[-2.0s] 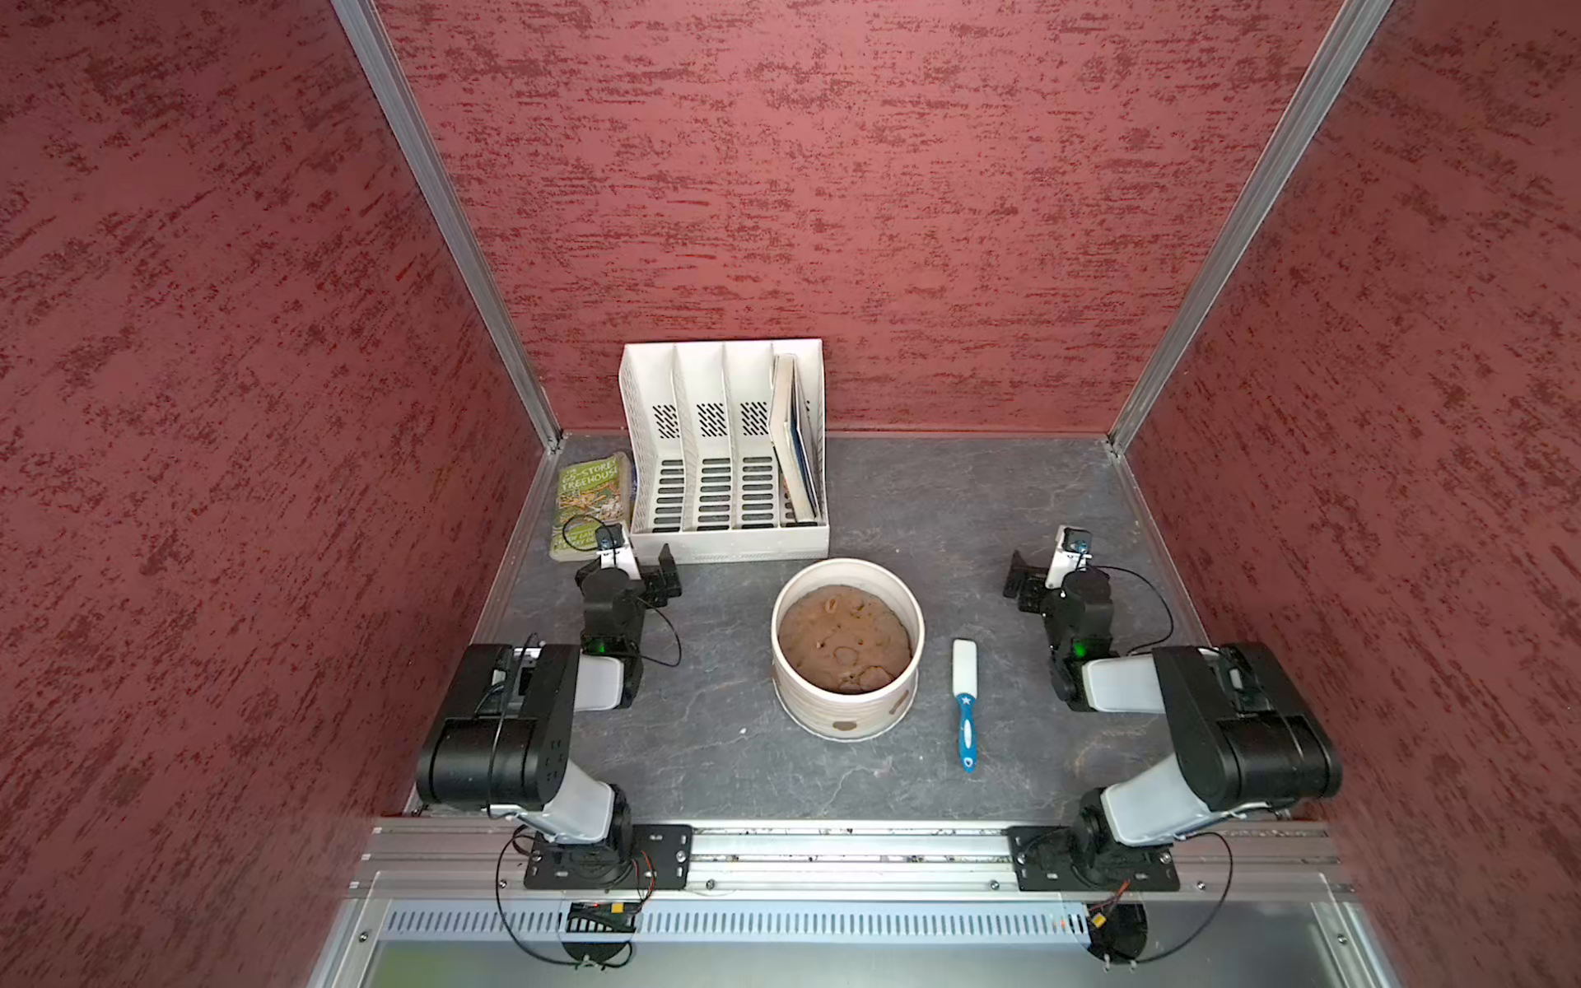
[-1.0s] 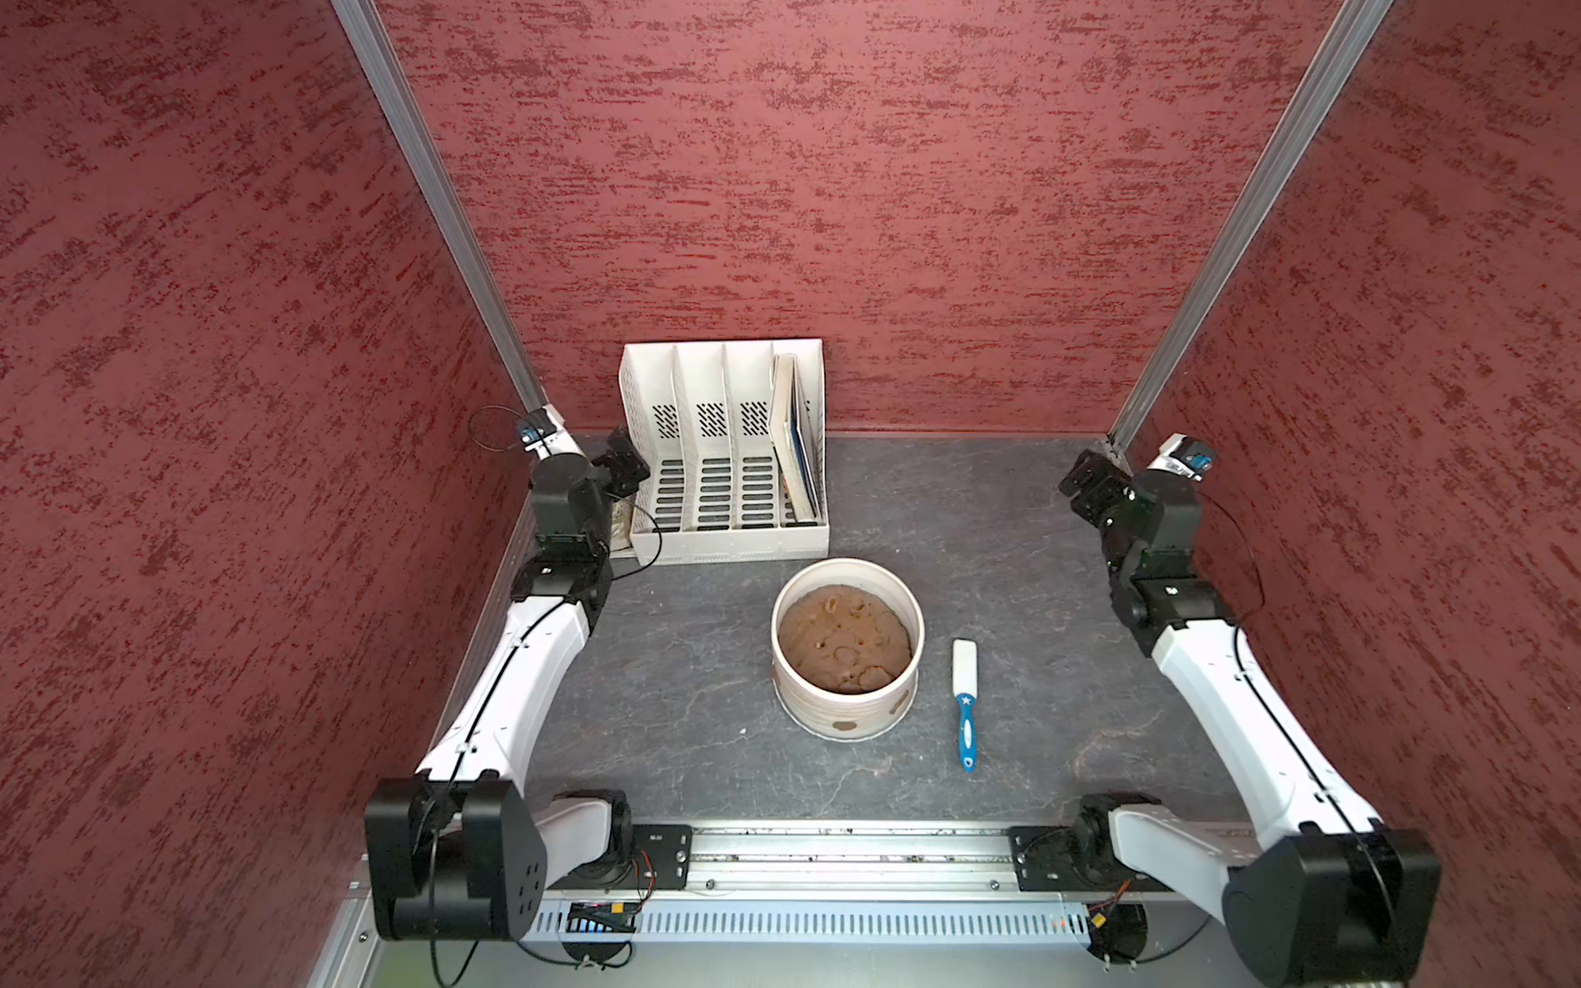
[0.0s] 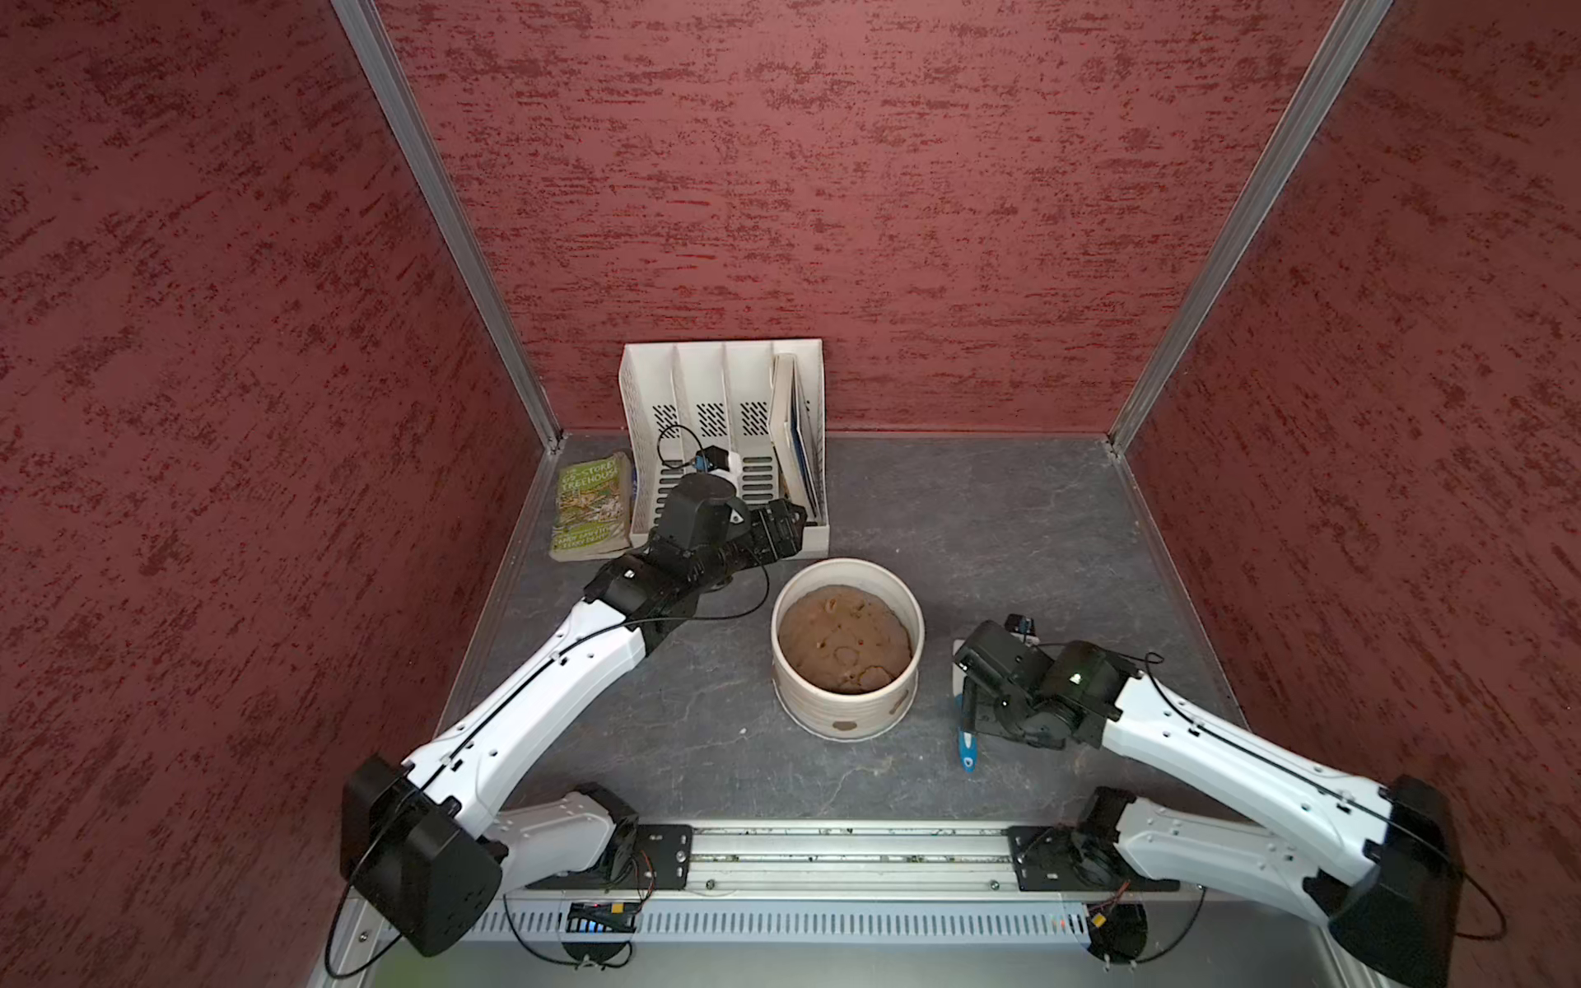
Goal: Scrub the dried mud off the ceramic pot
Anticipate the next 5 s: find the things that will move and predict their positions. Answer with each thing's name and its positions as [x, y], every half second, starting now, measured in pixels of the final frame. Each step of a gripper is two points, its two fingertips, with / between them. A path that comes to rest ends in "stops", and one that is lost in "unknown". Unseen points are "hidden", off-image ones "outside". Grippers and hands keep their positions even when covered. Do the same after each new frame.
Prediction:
white and blue scrub brush: [966, 701] [966, 701] [968, 704] [961, 636] [920, 566] [866, 555] [811, 543] [788, 555] [790, 564] [820, 560] [938, 625]
robot's left gripper: [754, 526]/[804, 513] [754, 543]/[804, 529] [752, 549]/[806, 533] [746, 543]/[800, 528] [818, 506]/[844, 508] [837, 497]/[843, 511] [828, 497]/[833, 496] [799, 517]/[809, 509] [794, 519]/[803, 510] [757, 532]/[782, 508] [756, 569]/[795, 561]
robot's right gripper: [967, 711]/[1021, 720] [949, 725]/[981, 729] [962, 733]/[978, 734] [983, 707]/[999, 709] [893, 597]/[904, 594] [818, 605]/[825, 600] [799, 598]/[827, 583] [785, 596]/[816, 580] [794, 595]/[802, 591] [822, 587]/[830, 584] [953, 626]/[962, 626]

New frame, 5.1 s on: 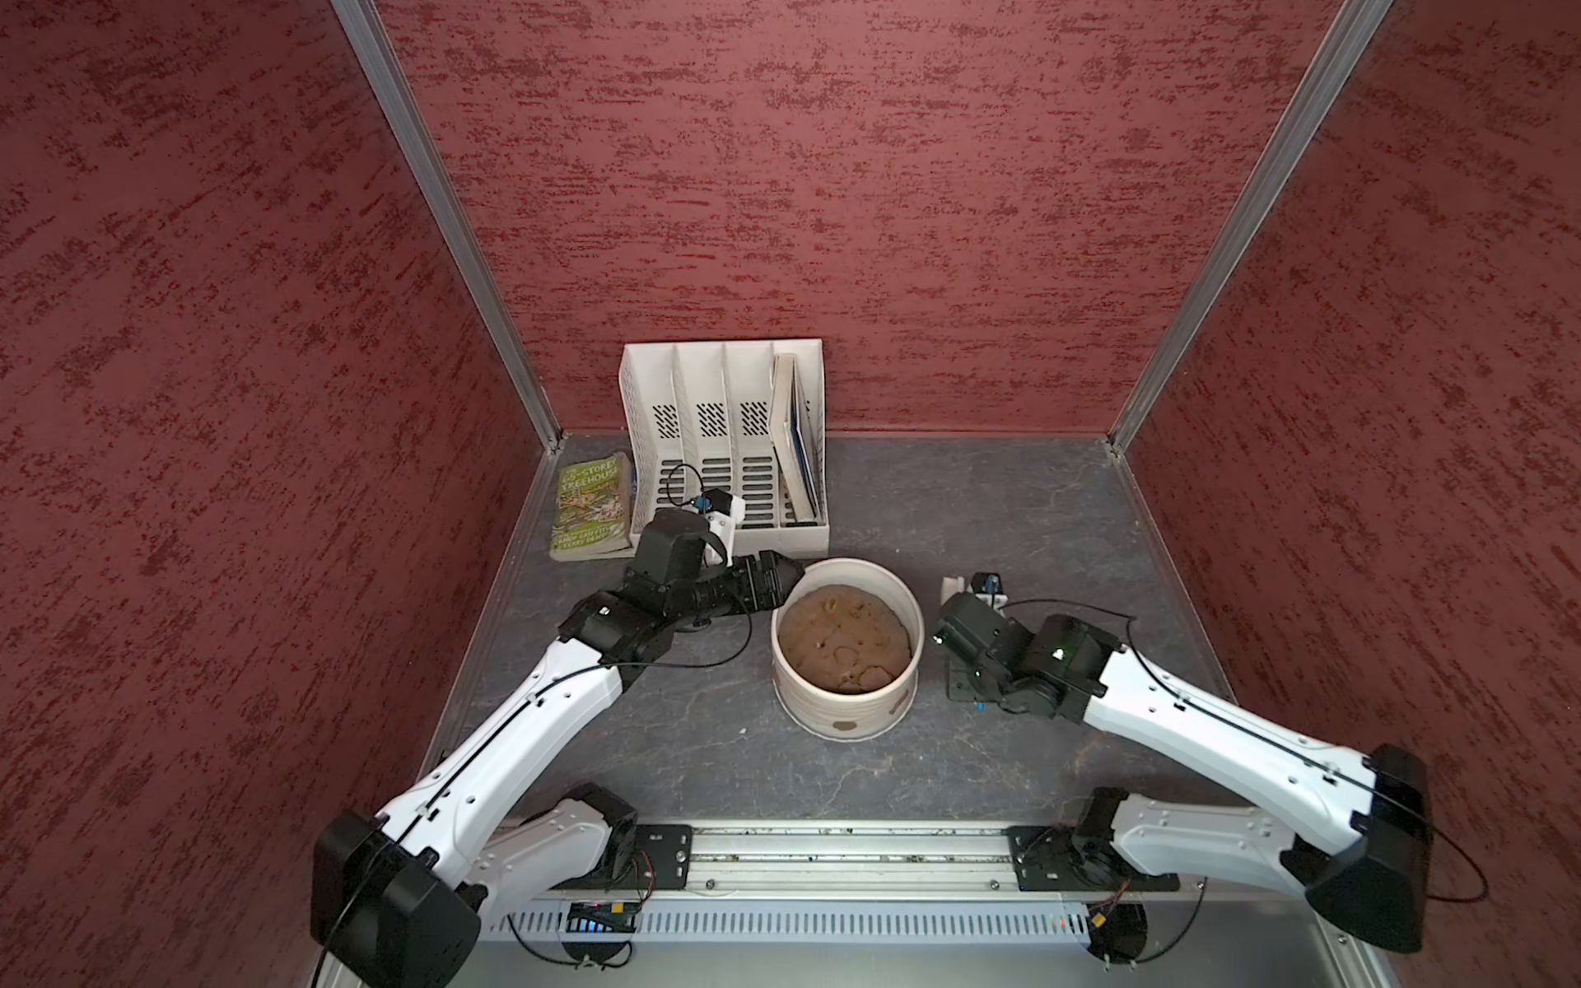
white and blue scrub brush: [966, 642] [966, 663] [966, 684] [966, 698] [966, 702] [966, 706] [975, 669] [986, 632] [995, 665] [976, 704] [959, 713]
robot's left gripper: [761, 575]/[801, 569] [772, 592]/[813, 588] [771, 593]/[807, 591] [778, 592]/[806, 592] [777, 589]/[808, 590] [783, 594]/[813, 596] [760, 591]/[799, 593] [721, 596]/[766, 591] [718, 594]/[760, 583] [743, 586]/[782, 576] [769, 590]/[806, 583]
robot's right gripper: [963, 665]/[972, 665] [961, 707]/[969, 708] [955, 717]/[962, 717] [971, 739]/[979, 738] [962, 756]/[970, 753] [972, 751]/[980, 749] [979, 721]/[988, 720] [977, 643]/[985, 643] [1021, 701]/[1029, 700] [982, 744]/[989, 741] [971, 758]/[979, 755]

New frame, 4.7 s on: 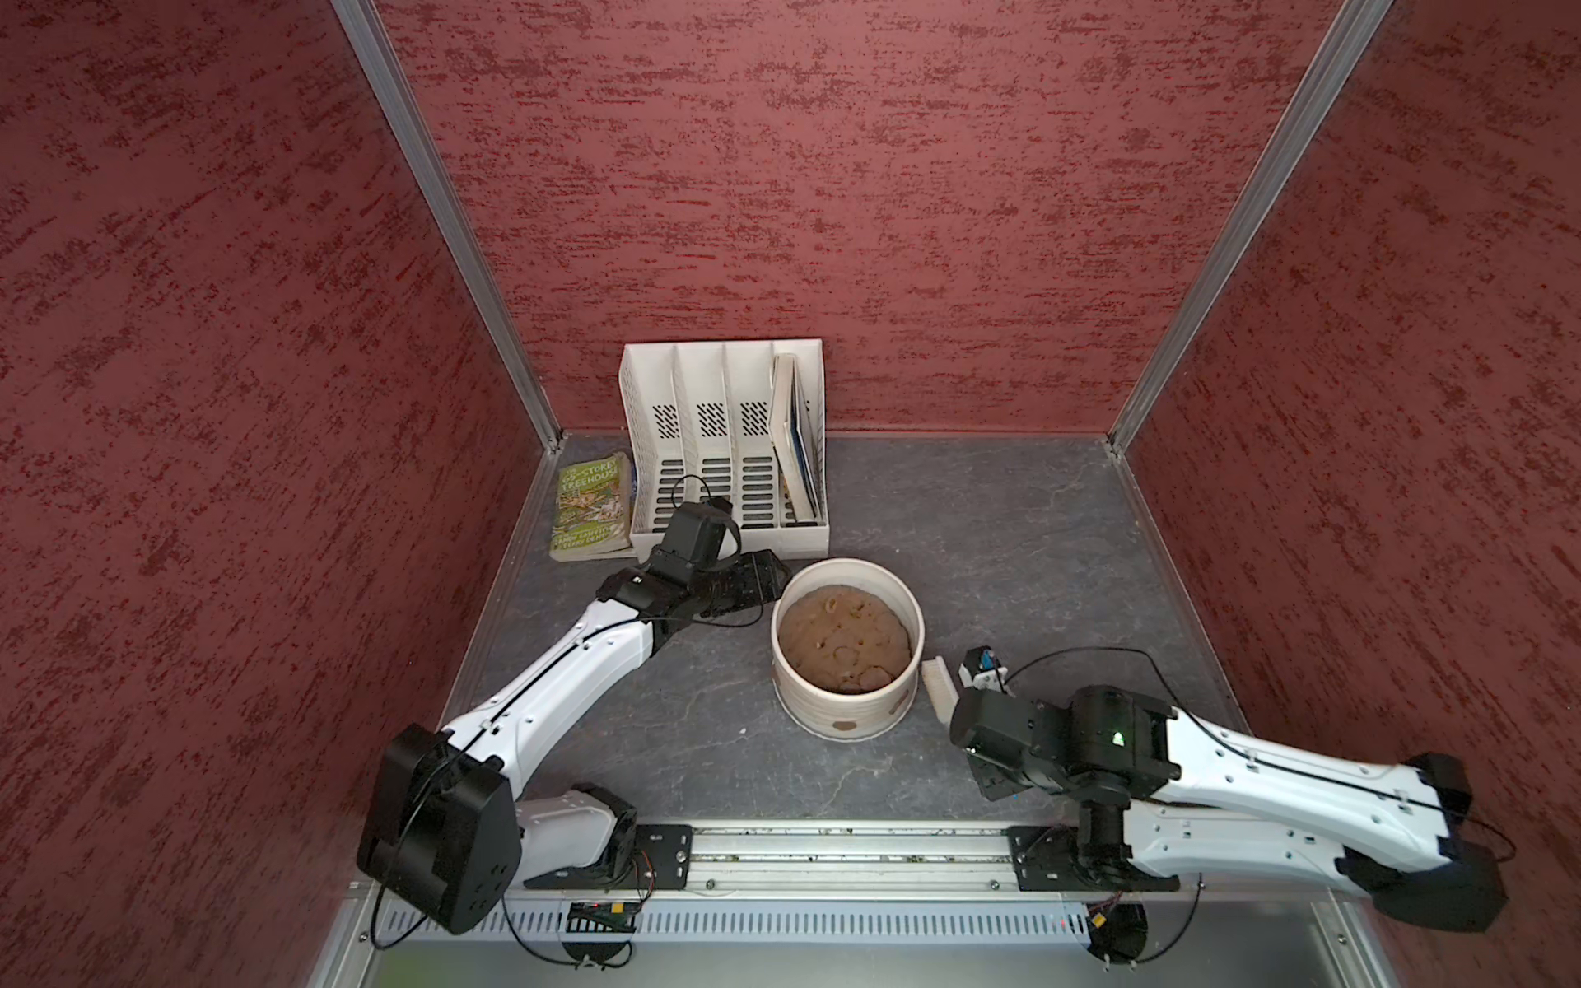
white and blue scrub brush: [963, 716] [957, 711] [951, 701] [965, 667] [972, 658] [976, 666] [977, 674] [974, 675] stops
robot's left gripper: [754, 586]/[791, 576] [772, 592]/[809, 586] [784, 598]/[822, 598] [779, 600]/[818, 602] [785, 581]/[826, 584] [785, 583]/[818, 586] [777, 590]/[809, 595] [792, 584]/[820, 589] [787, 595]/[800, 598] [779, 605]/[787, 606] [754, 625]/[767, 625]
robot's right gripper: [977, 756]/[985, 753] [962, 755]/[970, 753] [954, 735]/[962, 732] [963, 684]/[970, 685] [973, 679]/[981, 679] [975, 698]/[983, 698] [975, 703]/[982, 703] [968, 703]/[976, 703] stops

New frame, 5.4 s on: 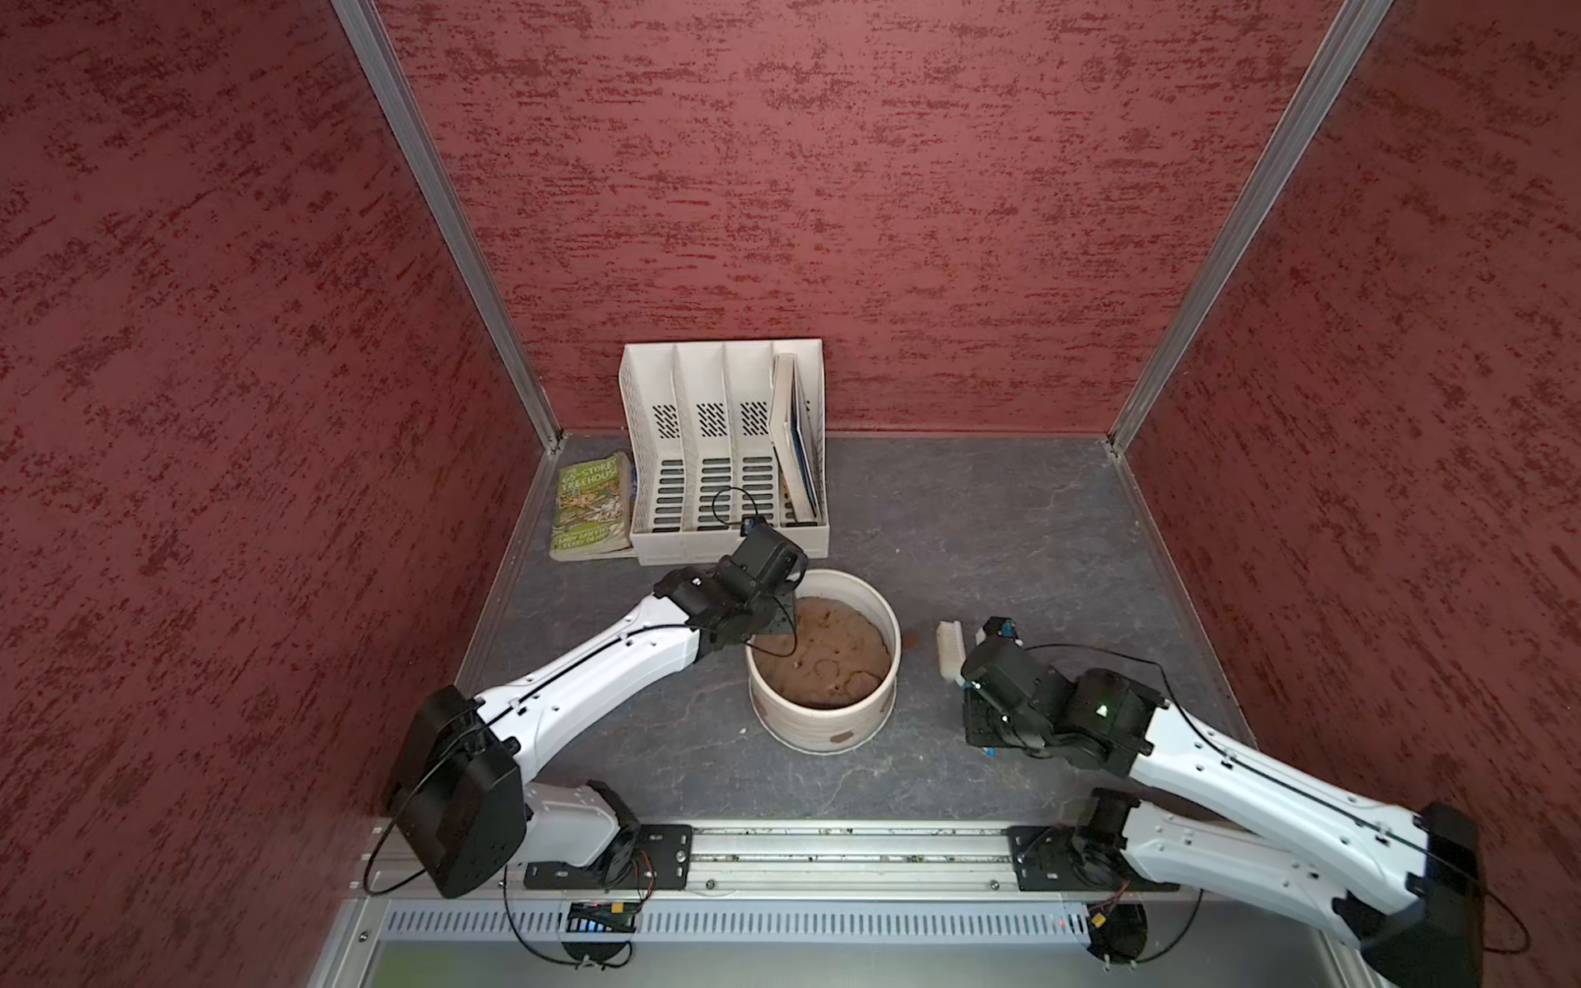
white and blue scrub brush: [968, 687] [973, 691] [976, 697] [972, 707] [945, 723] [937, 719] [936, 710] [934, 701] [930, 673] [951, 657] [936, 657]
robot's left gripper: [760, 606]/[790, 605] [764, 604]/[784, 604] [767, 609]/[774, 610] [752, 613]/[760, 613] [724, 607]/[753, 603] [732, 597]/[751, 595] [748, 598]/[756, 598] [760, 595]/[768, 597] [762, 596]/[769, 598] [757, 597]/[764, 598] [730, 614]/[760, 613]
robot's right gripper: [966, 714]/[974, 714] [972, 722]/[980, 722] [977, 730]/[985, 729] [979, 747]/[987, 746] [955, 764]/[963, 760] [940, 767]/[948, 764] [944, 732]/[952, 729] [945, 737]/[952, 735] [930, 699]/[938, 697] [955, 674]/[962, 674] [937, 687]/[945, 685]

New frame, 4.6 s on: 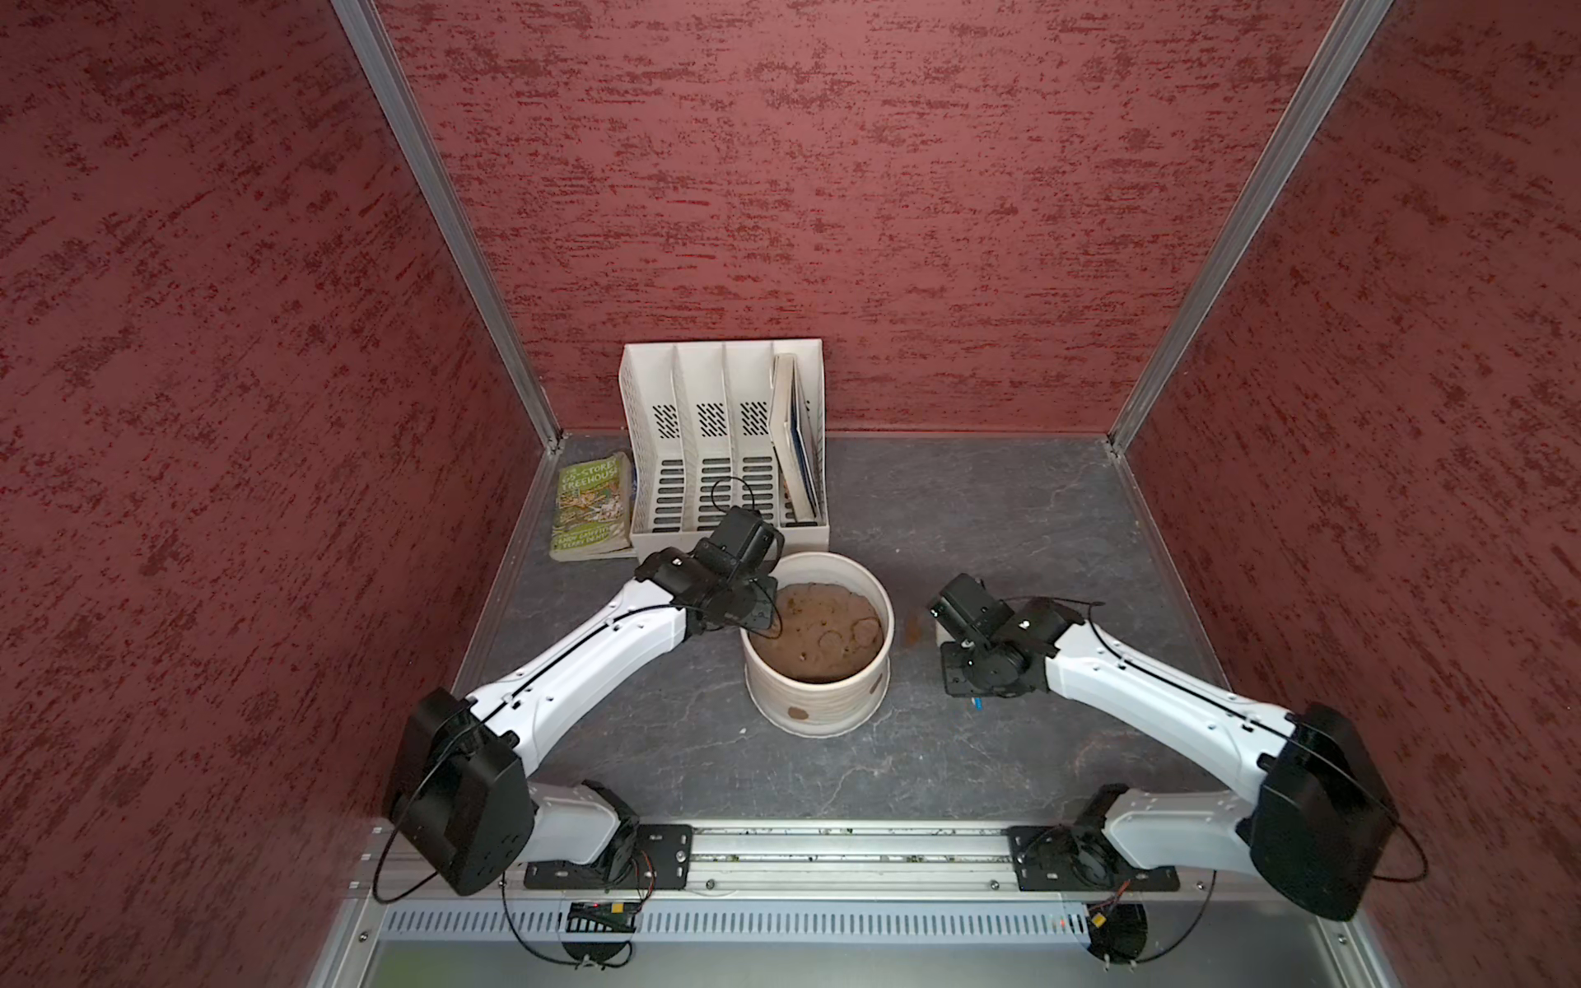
white and blue scrub brush: [956, 655] [931, 657] [940, 669] [947, 683] [944, 691] [942, 690] [940, 691] [932, 687] [932, 671] [954, 656] [987, 667]
robot's right gripper: [961, 675]/[969, 674] [937, 691]/[945, 689] [948, 709]/[955, 708] [952, 715]/[960, 714] [954, 732]/[962, 730] [950, 729]/[958, 727] [949, 730]/[957, 728] [933, 732]/[940, 729] [922, 695]/[929, 694] [948, 678]/[955, 678] [981, 704]/[989, 705]

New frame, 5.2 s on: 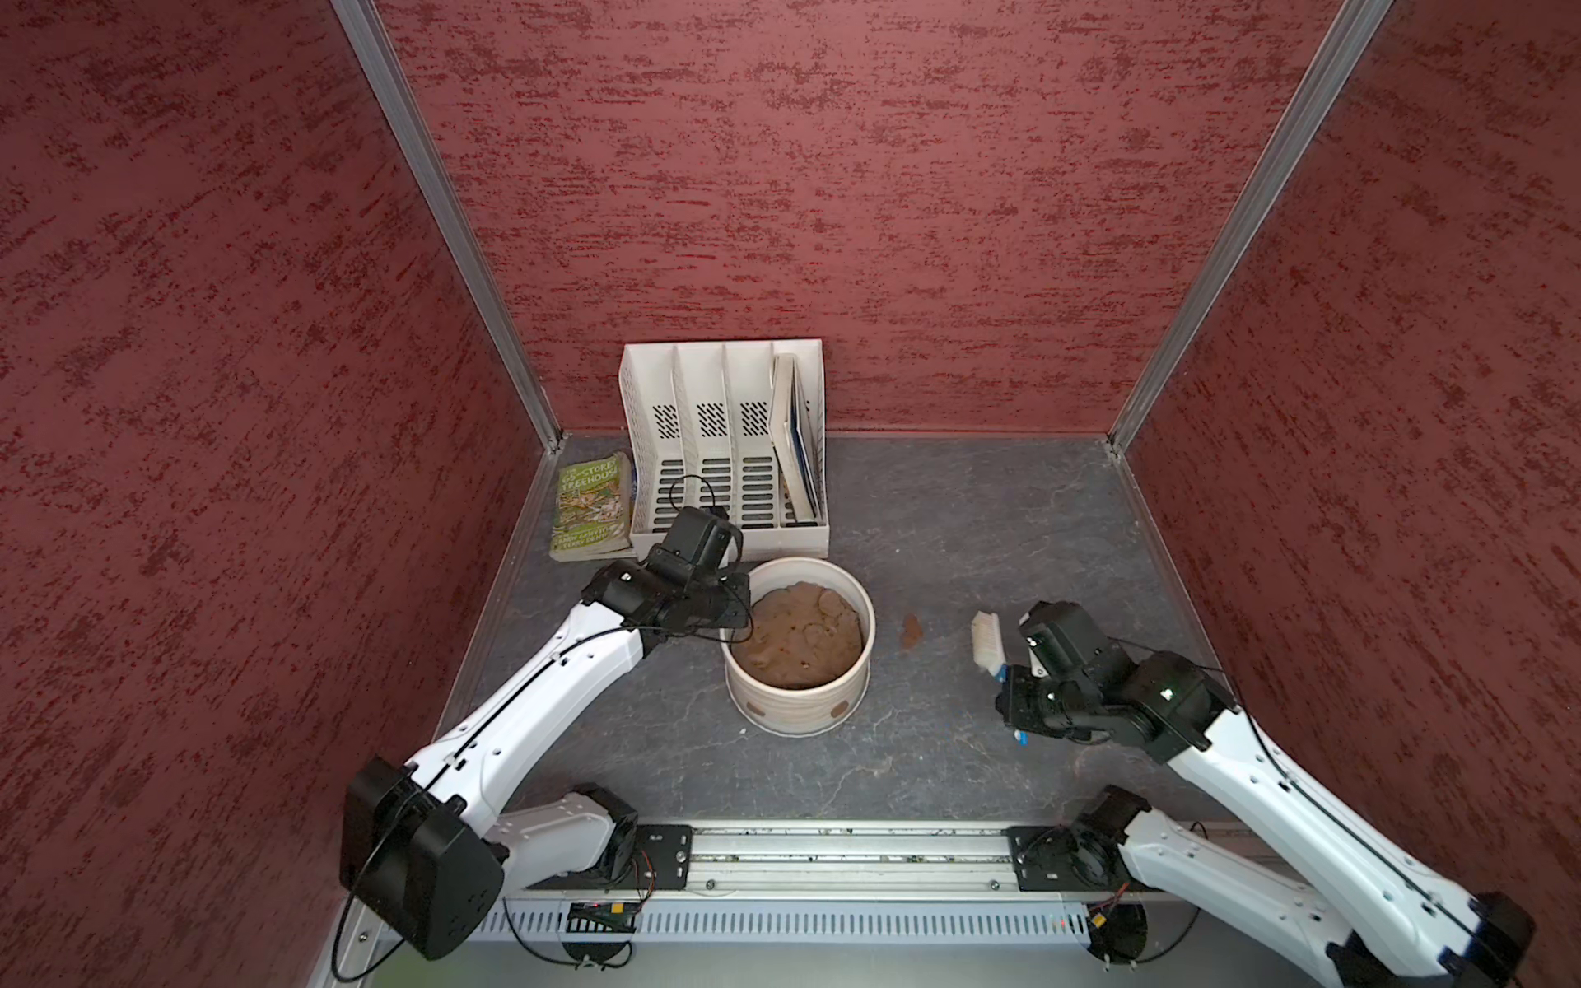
white ceramic pot with soil: [798, 645] [798, 645] [798, 645] [797, 640] [794, 629] [792, 631] [797, 631] [806, 629] [813, 626] stops
white and blue scrub brush: [1000, 672] [959, 649] [959, 645] [972, 666] [964, 681] [947, 684] [936, 684] [938, 684] [940, 685] [933, 689] [925, 693]
robot's left gripper: [727, 600]/[747, 600] [722, 581]/[753, 578] [734, 580]/[765, 576] [747, 580]/[775, 579] [736, 587]/[744, 586] [720, 609]/[750, 603] [735, 584]/[766, 579] [746, 585]/[762, 583] stops
robot's right gripper: [996, 705]/[1004, 706] [952, 674]/[957, 677] [952, 670]/[956, 673] [980, 706]/[986, 708] [972, 715]/[980, 715] [942, 721]/[950, 720] [938, 719]/[945, 718] [939, 718]/[946, 717] [943, 719]/[951, 718] [937, 723]/[945, 722] [925, 727]/[933, 726]

